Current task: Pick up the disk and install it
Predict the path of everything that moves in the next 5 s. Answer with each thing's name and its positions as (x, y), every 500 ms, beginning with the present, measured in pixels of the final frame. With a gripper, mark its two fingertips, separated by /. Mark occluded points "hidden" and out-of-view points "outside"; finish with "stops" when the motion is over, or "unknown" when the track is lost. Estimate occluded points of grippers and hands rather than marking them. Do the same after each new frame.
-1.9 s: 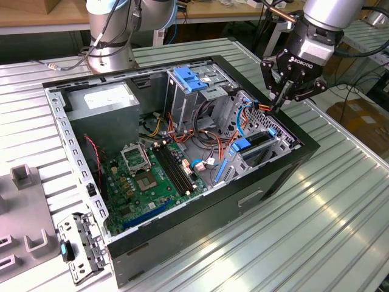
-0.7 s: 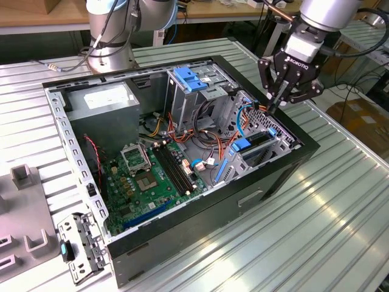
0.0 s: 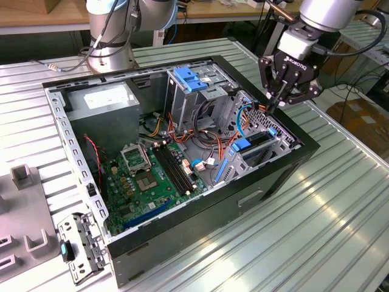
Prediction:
red and orange power cable: (255, 110) (255, 110) (255, 110) (254, 111) (254, 111) (253, 111) (252, 113) (251, 115) (252, 118) stops
gripper: (270, 108)/(272, 110) (269, 108)/(272, 110) (269, 109)/(271, 110) (267, 109)/(270, 111) (267, 109)/(269, 111) (266, 111)/(268, 113) (262, 115)/(264, 117) (262, 119)/(264, 121) (264, 123)/(266, 125) (263, 124)/(265, 127) (263, 126)/(265, 128)

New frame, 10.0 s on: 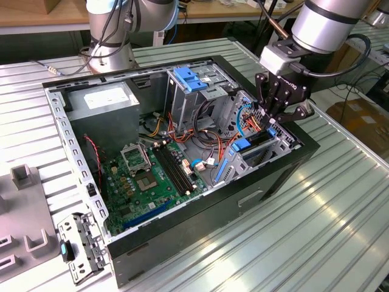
gripper: (265, 126)/(265, 126) (265, 126)/(265, 126) (263, 126)/(263, 126) (259, 128)/(259, 128) (261, 124)/(261, 125) (262, 122)/(263, 122) (262, 121)/(263, 122) (264, 119)/(264, 119) (267, 112)/(267, 112) (265, 110)/(265, 110) (262, 107)/(262, 107)

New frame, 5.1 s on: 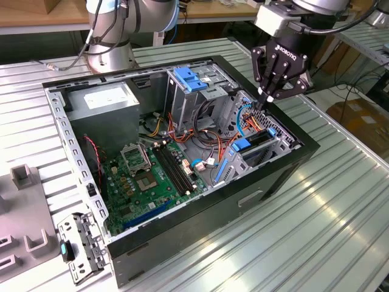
gripper: (262, 107)/(262, 107) (260, 106)/(260, 106) (260, 105)/(260, 105) (260, 105)/(260, 106) (258, 102)/(258, 102) (256, 100)/(257, 100) (253, 101)/(259, 104) (253, 105)/(258, 108) (254, 109)/(257, 111) (254, 111)/(258, 113) (255, 112)/(257, 114)

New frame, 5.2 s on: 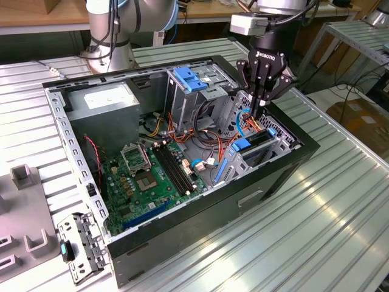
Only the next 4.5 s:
gripper: (255, 113)/(257, 114) (256, 115)/(258, 116) (254, 116)/(256, 117) (254, 118)/(257, 119) (251, 119)/(253, 121) stops

